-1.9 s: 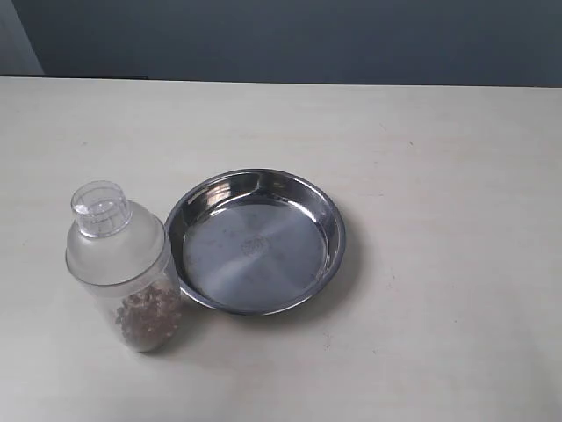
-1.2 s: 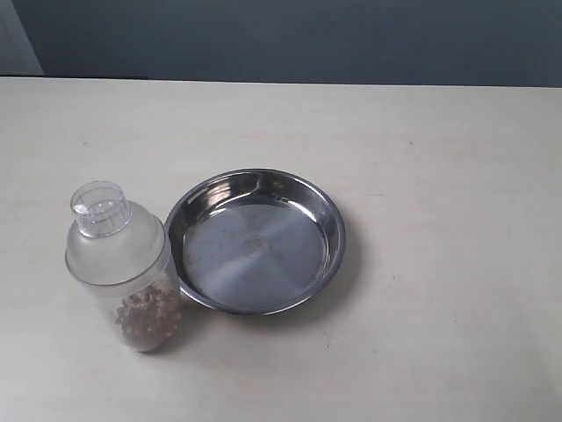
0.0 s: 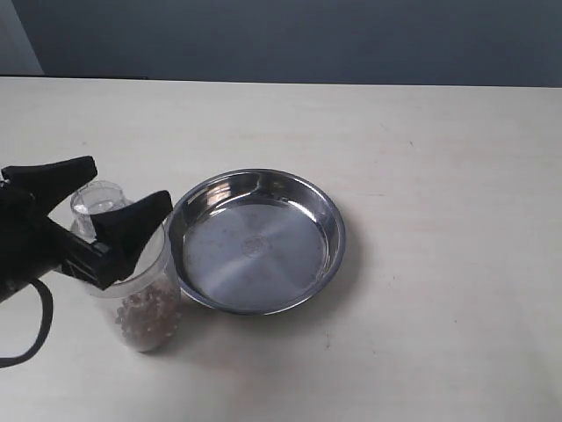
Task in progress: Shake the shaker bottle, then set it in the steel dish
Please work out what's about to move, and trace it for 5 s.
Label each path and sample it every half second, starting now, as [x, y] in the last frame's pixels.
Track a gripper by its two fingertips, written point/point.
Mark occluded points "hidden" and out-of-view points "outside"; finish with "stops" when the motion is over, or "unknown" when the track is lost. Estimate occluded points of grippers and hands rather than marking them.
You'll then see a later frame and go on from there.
clear plastic shaker bottle: [125, 268] [121, 265] [117, 262] [113, 258] [113, 257] [113, 256] [109, 246] [89, 199] [122, 164] [190, 137] [235, 122]
robot's left gripper: [55, 201]/[128, 228] [88, 241]/[151, 268] [81, 257]/[141, 281] [69, 280]/[133, 311] [69, 289]/[134, 323] [70, 287]/[131, 319] [70, 288]/[131, 319] [50, 272]/[116, 293] [129, 127]/[185, 140] [140, 144]/[208, 171] [192, 174]/[261, 193]

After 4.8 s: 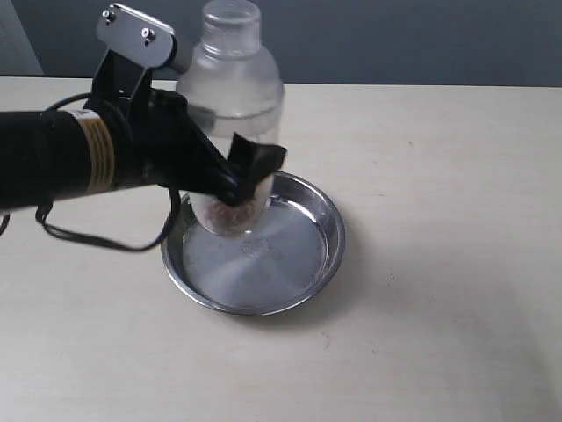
clear plastic shaker bottle: [231, 121] [241, 123] [252, 125] [249, 129] [248, 111] [245, 113] [244, 134] [257, 130] [256, 125] [266, 29] [287, 35]
robot's left gripper: [182, 151]/[250, 179] [201, 177]/[269, 195] [204, 112]/[277, 130] [203, 159]/[273, 179] [209, 115]/[282, 138] [204, 162]/[273, 189] [210, 171]/[277, 197] [214, 110]/[287, 132] [220, 61]/[296, 88] [231, 116]/[302, 145] [241, 65]/[316, 92]

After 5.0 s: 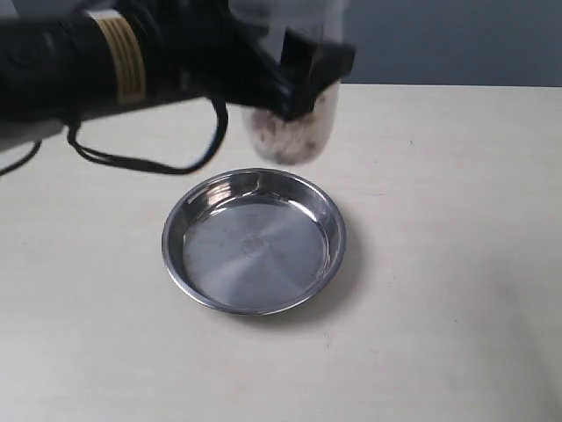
clear plastic shaker bottle: [288, 35] [290, 88] [287, 92] [284, 88] [279, 44] [284, 80] [276, 16] [276, 19] [278, 35] [283, 43] [290, 40]
robot's left gripper: [244, 43]/[322, 67] [256, 61]/[332, 87] [237, 61]/[313, 96] [235, 77]/[309, 112] outside/[309, 5] [228, 4]/[313, 30] [227, 44]/[306, 81] outside/[317, 24] [223, 85]/[299, 123] outside outside/[316, 26]

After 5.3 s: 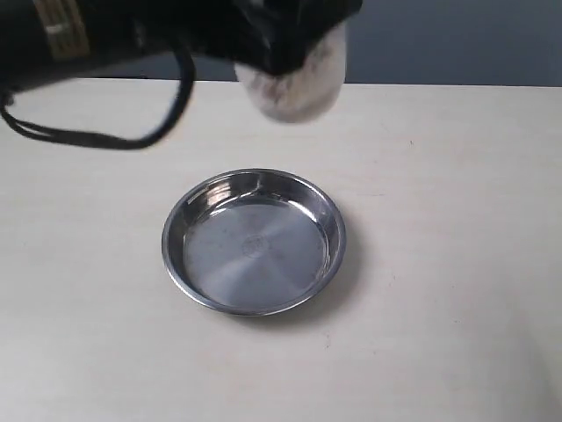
clear plastic shaker bottle: [288, 0] [303, 77] [243, 69] [254, 86] [255, 86] [259, 101] [264, 116] [265, 88] [262, 27] [249, 13] [239, 88]
robot's left gripper: outside [253, 88]/[322, 122] [191, 94]/[260, 112] [221, 111]/[285, 126] [208, 114]/[275, 129] [237, 139]/[297, 194] [183, 148]/[250, 151] [201, 34]/[271, 42] [220, 96]/[287, 122] outside [195, 56]/[267, 85]

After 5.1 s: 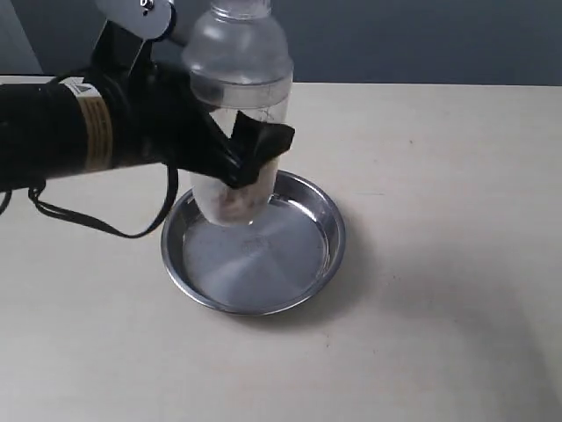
clear plastic shaker bottle: [237, 107] [247, 58] [254, 37] [232, 107] [228, 87] [212, 26] [241, 88] [251, 105] [234, 53] [240, 97] [262, 145]
robot's left gripper: [195, 111]/[262, 142] [205, 75]/[274, 107] [222, 82]/[289, 119] [165, 32]/[239, 57] [173, 58]/[245, 83] [178, 109]/[248, 135] [182, 60]/[256, 86] [210, 13]/[289, 36] [180, 85]/[255, 112] [185, 17]/[264, 43] [225, 152]/[285, 183]

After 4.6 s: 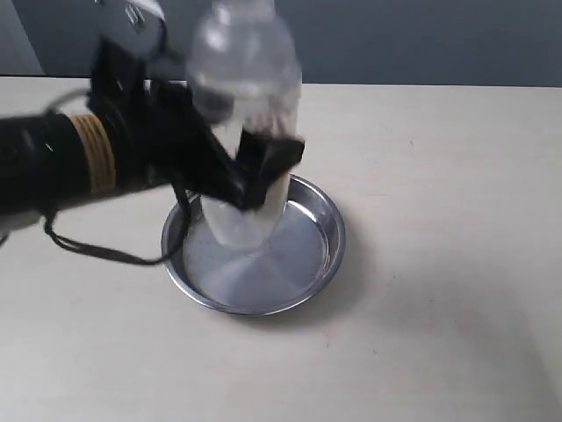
clear plastic shaker bottle: [245, 122] [264, 149] [281, 174] [281, 193] [269, 205] stops
robot's left gripper: [202, 119]/[270, 149] [231, 158]/[291, 188] [251, 192]/[306, 224] [254, 209]/[307, 243] [244, 199]/[302, 238] [247, 182]/[304, 220] [235, 139]/[296, 178] [179, 53]/[246, 92] outside outside outside

